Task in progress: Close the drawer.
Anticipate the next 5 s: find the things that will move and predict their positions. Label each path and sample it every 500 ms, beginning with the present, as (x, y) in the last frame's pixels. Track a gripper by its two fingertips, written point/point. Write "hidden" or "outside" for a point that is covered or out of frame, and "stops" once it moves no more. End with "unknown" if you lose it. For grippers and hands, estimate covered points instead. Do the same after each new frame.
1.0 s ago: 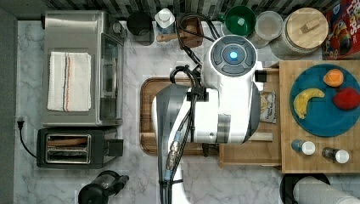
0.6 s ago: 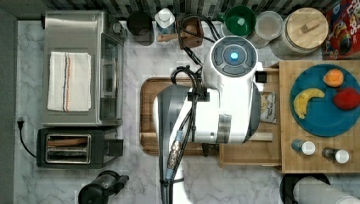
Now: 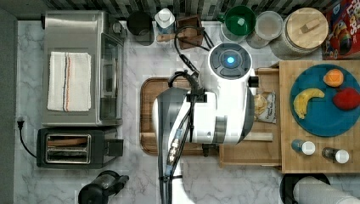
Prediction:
wooden drawer with black handle: (250, 117) (250, 117) (250, 117) (250, 117) (250, 117) (258, 117) (267, 117) (286, 117) (308, 117) (311, 117) (311, 117)
bag of chips: (251, 105) (251, 105) (251, 105) (251, 105) (251, 105) (259, 105) (267, 105) (284, 105) hidden hidden hidden
white rectangular bar: (257, 136) (257, 136) (257, 136) (257, 136) (257, 136) (264, 136) (272, 136) hidden hidden hidden hidden
gripper: (214, 106)/(199, 93) (200, 109)/(175, 100) (180, 114)/(170, 112) (177, 115)/(173, 115) (188, 121)/(184, 121) (207, 115)/(202, 116) (220, 115)/(215, 116) (236, 108)/(232, 109) (263, 108)/(259, 109) stops

